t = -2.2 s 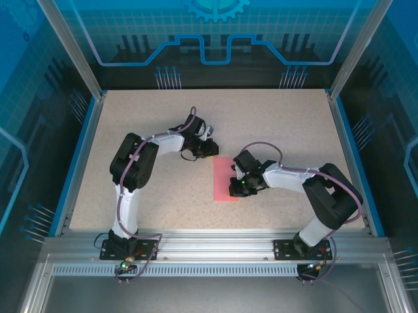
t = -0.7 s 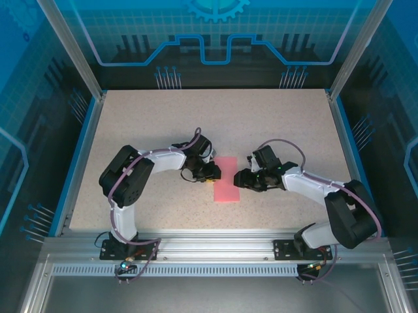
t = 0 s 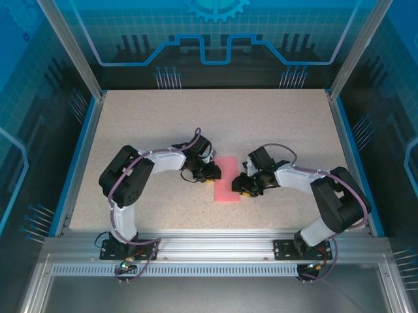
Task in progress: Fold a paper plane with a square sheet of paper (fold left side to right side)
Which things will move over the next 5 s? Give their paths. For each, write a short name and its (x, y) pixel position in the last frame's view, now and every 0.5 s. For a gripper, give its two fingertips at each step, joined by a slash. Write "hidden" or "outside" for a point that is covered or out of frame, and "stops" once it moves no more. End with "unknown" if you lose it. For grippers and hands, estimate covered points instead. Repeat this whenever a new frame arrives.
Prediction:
robot's left gripper: (215, 180)/(219, 180) (213, 180)/(221, 179) (209, 175)/(219, 176) (206, 174)/(217, 176) (208, 174)/(218, 178) (220, 185)/(231, 193) (227, 190)/(239, 201) (230, 189)/(237, 195) (233, 192)/(233, 192) (227, 185)/(227, 185) (222, 184)/(222, 184)
robot's right gripper: (233, 190)/(240, 193) (231, 188)/(238, 190) (231, 186)/(237, 190) (231, 187)/(237, 191) (230, 186)/(236, 190) (228, 175)/(233, 178) (227, 175)/(233, 178) (229, 174)/(234, 177) (229, 173)/(234, 177) (234, 164)/(241, 169) (237, 188)/(238, 188)

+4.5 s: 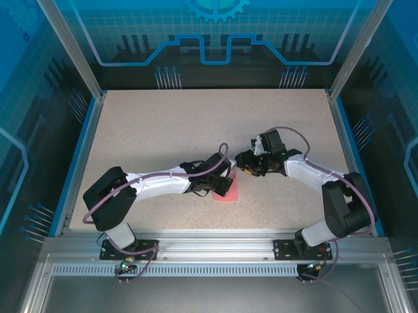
robot's left gripper: (227, 185)/(227, 185) (222, 184)/(222, 184) (217, 183)/(217, 183) stops
robot's right gripper: (234, 164)/(242, 169) (237, 188)/(238, 189) (233, 197)/(233, 197) (235, 198)/(235, 198) (235, 199)/(235, 199) (235, 199)/(235, 199) (235, 199)/(235, 199) (235, 199)/(235, 199) (235, 199)/(235, 199) (234, 196)/(234, 196) (226, 179)/(226, 179)

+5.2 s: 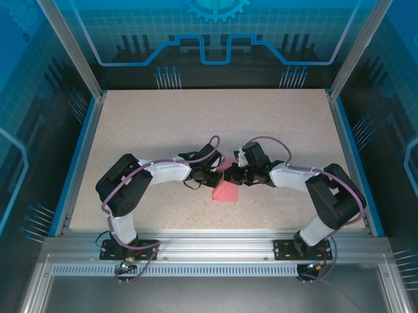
robot's left gripper: (216, 182)/(216, 182) (216, 182)/(216, 182) (216, 182)/(216, 182) (214, 181)/(218, 183) (215, 179)/(222, 181) (220, 195)/(225, 196) (219, 197)/(225, 198) (217, 197)/(222, 198) (217, 197)/(219, 198) stops
robot's right gripper: (223, 178)/(224, 178) (223, 182)/(223, 182) (226, 185)/(227, 185) (228, 186)/(228, 186) (228, 186)/(228, 186) (228, 186)/(228, 186) (228, 186)/(228, 186) (228, 186)/(228, 186) (228, 186)/(229, 186) (225, 184)/(225, 184) (224, 189)/(224, 189)

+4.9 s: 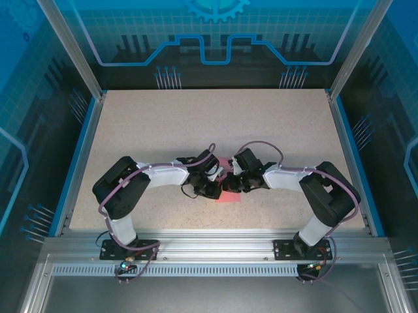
robot's right gripper: (223, 188)/(223, 188) (225, 190)/(225, 190) (228, 188)/(228, 188) (233, 184)/(233, 184) (240, 178)/(240, 178) (241, 172)/(241, 172) (228, 186)/(228, 186) stops

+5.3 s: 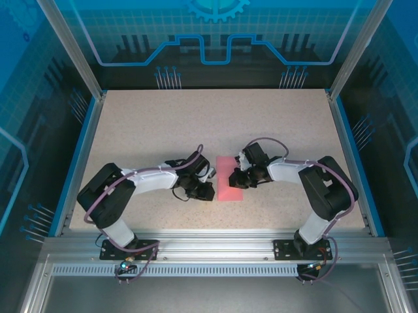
pink folded paper: (229, 178) (229, 178) (229, 178) (229, 177) (229, 176) (234, 167) (230, 141) (221, 120) (220, 122) (217, 134) (214, 148)
robot's left gripper: (209, 198)/(212, 199) (214, 178)/(221, 178) (220, 178)/(223, 178) (217, 177)/(218, 177) (215, 177)/(218, 177) (193, 155)/(208, 152) (194, 141)/(203, 136) (211, 142)/(217, 138) (214, 138)/(216, 137) (212, 146)/(212, 146) (210, 168)/(210, 168)
robot's right gripper: (230, 185)/(231, 185) (235, 174)/(244, 175) (238, 180)/(248, 182) (229, 181)/(239, 184) (224, 182)/(227, 183) (231, 169)/(231, 169) (239, 135)/(240, 135) (221, 132)/(221, 132) (219, 132)/(219, 132) (236, 138)/(241, 138) (272, 164)/(294, 171)

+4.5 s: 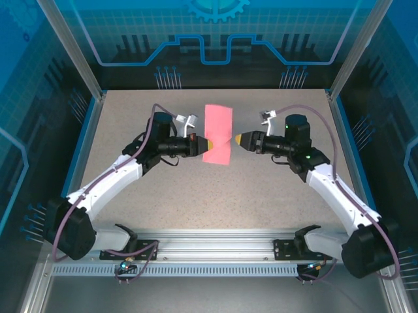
pink folded paper: (217, 134) (214, 148) (210, 162) (207, 173) (209, 172) (211, 171) stops
robot's left gripper: (212, 146)/(212, 146) (210, 168)/(210, 168) (201, 172)/(201, 172) (210, 179)/(213, 180) (219, 174)/(232, 176) (190, 164)/(207, 159) (191, 174)/(205, 167) (194, 177)/(207, 170) (197, 179)/(208, 173) (201, 180)/(209, 175) (202, 180)/(208, 177)
robot's right gripper: (237, 138)/(242, 138) (273, 164)/(294, 171) (278, 168)/(299, 175) (274, 170)/(295, 177) (265, 171)/(283, 178) (238, 172)/(246, 174) (223, 160)/(223, 160) stops

